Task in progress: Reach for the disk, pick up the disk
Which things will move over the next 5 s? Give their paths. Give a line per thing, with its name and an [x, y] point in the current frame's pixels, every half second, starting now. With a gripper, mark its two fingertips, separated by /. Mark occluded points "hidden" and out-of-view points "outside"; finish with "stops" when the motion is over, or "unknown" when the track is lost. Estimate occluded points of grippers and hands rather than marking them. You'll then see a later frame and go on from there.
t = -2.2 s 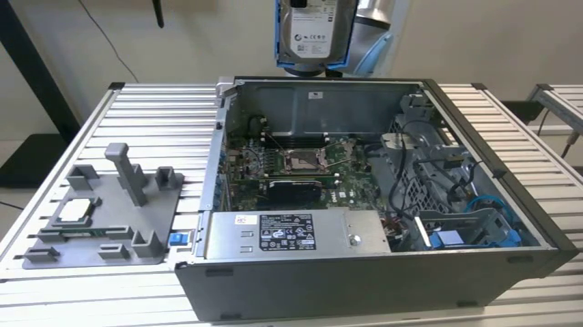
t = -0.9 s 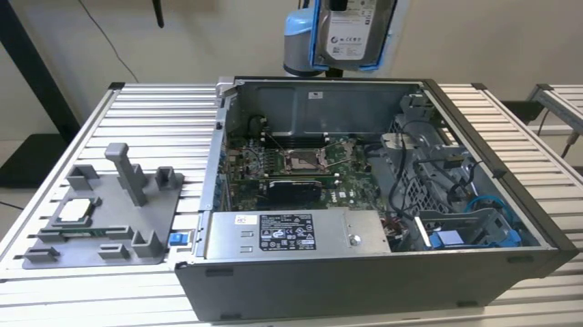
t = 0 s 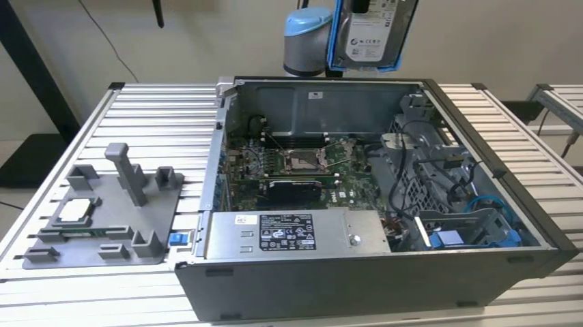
hard drive in blue caddy: [373, 25] [381, 26] [389, 26] [391, 26] [392, 26] [392, 26] [393, 27] [396, 29] [398, 32] stops
gripper: [358, 9]/[358, 9] [367, 11]/[367, 11] [374, 12]/[374, 12] [377, 13]/[377, 13] [377, 13]/[377, 13] [377, 13]/[377, 13] [378, 14]/[378, 14] [380, 16]/[380, 16] [381, 18]/[381, 18] stops

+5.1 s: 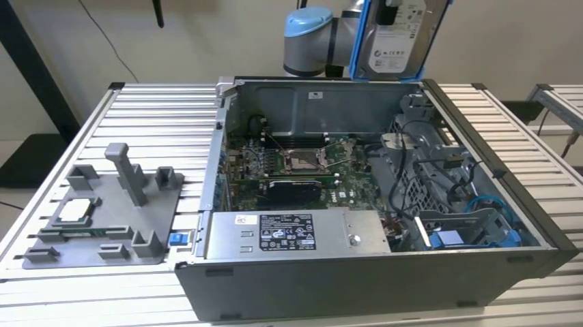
hard drive in blue caddy: [402, 35] [402, 36] [403, 37] [404, 39] [404, 40] [405, 41] [405, 42] [405, 44] [407, 46] [409, 48] [415, 49]
gripper: [384, 21]/[384, 21] [384, 23]/[384, 23] [385, 24]/[385, 24] [385, 26]/[385, 26] [386, 27]/[386, 27] [386, 29]/[386, 29] [386, 30]/[386, 30] [386, 32]/[386, 32] [387, 34]/[387, 34] [388, 37]/[388, 37] [393, 40]/[393, 40]

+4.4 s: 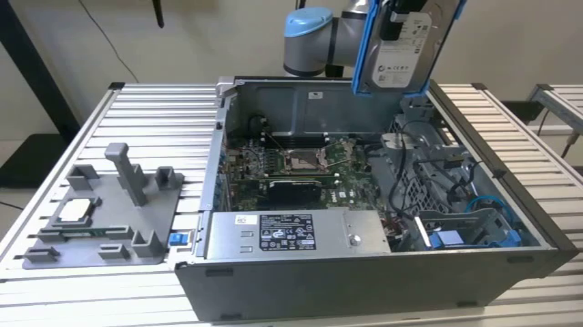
hard drive in blue caddy: [408, 47] [414, 49] [421, 51] [432, 54] [441, 56] [449, 58] [455, 62] [460, 66] [463, 70] [466, 74] [469, 78]
gripper: [388, 36]/[388, 36] [392, 39]/[392, 39] [401, 43]/[401, 43] [410, 47]/[410, 47] [419, 50]/[419, 50] [426, 54]/[426, 54] [431, 60]/[431, 60] [434, 64]/[434, 64] [437, 69]/[437, 69] [440, 74]/[440, 74] [444, 79]/[444, 79]

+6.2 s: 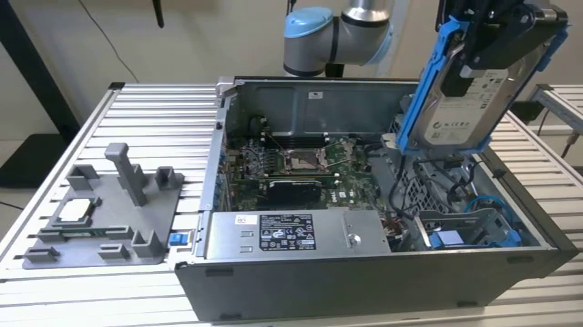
hard drive in blue caddy: [476, 88] [482, 96] [488, 102] [490, 105] [492, 109] [493, 112] [495, 114] [497, 115] [501, 123] [505, 132] [507, 140]
gripper: [450, 90]/[450, 90] [453, 96]/[453, 96] [461, 105]/[461, 105] [466, 113]/[466, 113] [468, 115]/[468, 115] [468, 115]/[468, 115] [468, 115]/[468, 115] [470, 117]/[470, 117] [475, 125]/[475, 125] [478, 134]/[478, 134] [478, 144]/[478, 144]

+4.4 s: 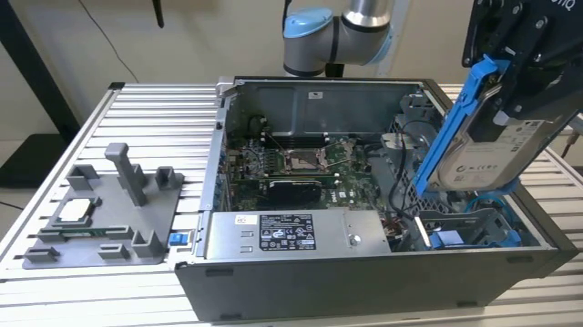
hard drive in blue caddy: [505, 130] [507, 138] [508, 147] [510, 155] [511, 163] [508, 169] [504, 174] [501, 180] stops
gripper: [478, 132]/[478, 132] [477, 142]/[477, 142] [483, 149]/[483, 149] [492, 156]/[492, 156] [494, 163]/[494, 163] [494, 173]/[494, 173] [492, 179]/[492, 179] [487, 182]/[487, 182] stops

